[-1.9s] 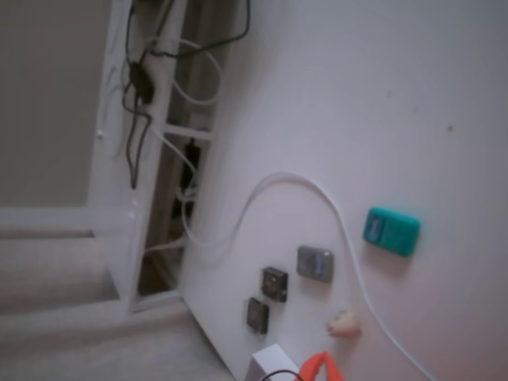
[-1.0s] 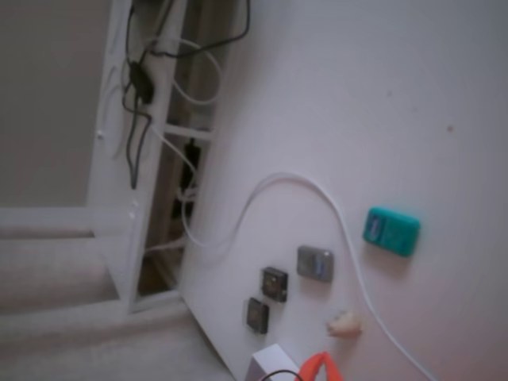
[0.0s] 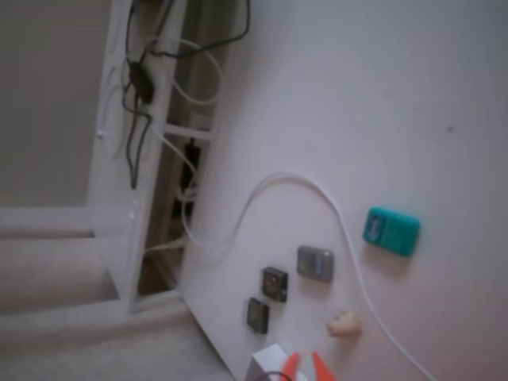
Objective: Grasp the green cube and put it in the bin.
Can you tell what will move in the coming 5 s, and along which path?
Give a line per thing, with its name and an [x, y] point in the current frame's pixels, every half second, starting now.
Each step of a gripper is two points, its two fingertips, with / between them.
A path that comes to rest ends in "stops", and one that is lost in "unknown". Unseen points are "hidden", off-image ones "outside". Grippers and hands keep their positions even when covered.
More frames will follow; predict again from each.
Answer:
green plastic box: [391, 232] [391, 232] [391, 232] [391, 232] [391, 232] [391, 232] [391, 232] [391, 226] [355, 198] [260, 289] [166, 379]
orange robot gripper: [297, 354]/[314, 353] [21, 368]/[118, 338] [21, 247]/[121, 283] [235, 201]/[265, 264] [378, 173]/[367, 252] [392, 182]/[381, 255] [401, 190]/[391, 259] [392, 202]/[386, 246] [352, 178]/[355, 221] outside outside

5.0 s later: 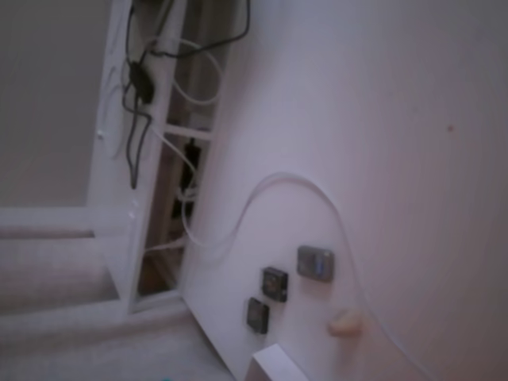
orange robot gripper: outside outside outside outside [129, 301]/[186, 295] [194, 336]/[251, 324] [278, 357]/[297, 353] [313, 364]/[318, 364] [316, 363]/[320, 363] stops

